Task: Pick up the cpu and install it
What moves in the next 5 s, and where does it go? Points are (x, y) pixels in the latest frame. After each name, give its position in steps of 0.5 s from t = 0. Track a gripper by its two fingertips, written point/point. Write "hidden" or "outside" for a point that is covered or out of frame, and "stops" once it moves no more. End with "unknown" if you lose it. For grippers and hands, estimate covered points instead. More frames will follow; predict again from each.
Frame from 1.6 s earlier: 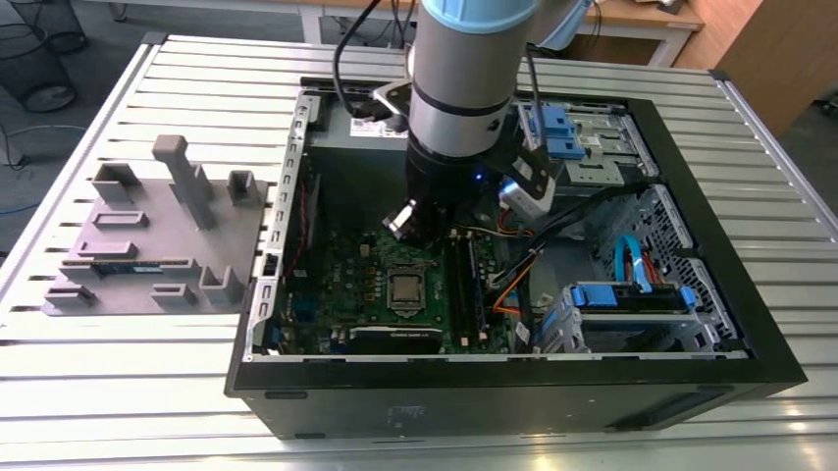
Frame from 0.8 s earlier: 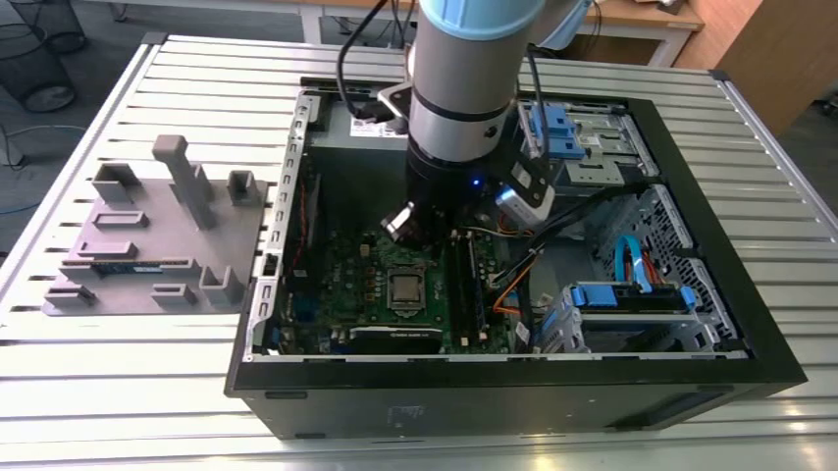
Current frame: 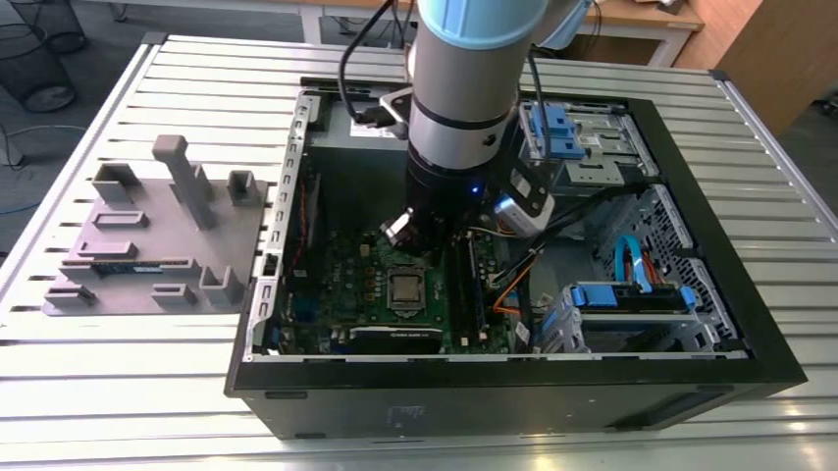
gripper: (436, 265)/(436, 265) (436, 268)/(436, 268) (436, 270)/(436, 270) (435, 271)/(435, 271) (435, 273)/(435, 273) (435, 275)/(434, 275) (435, 277)/(434, 277) (435, 279)/(434, 279) stops

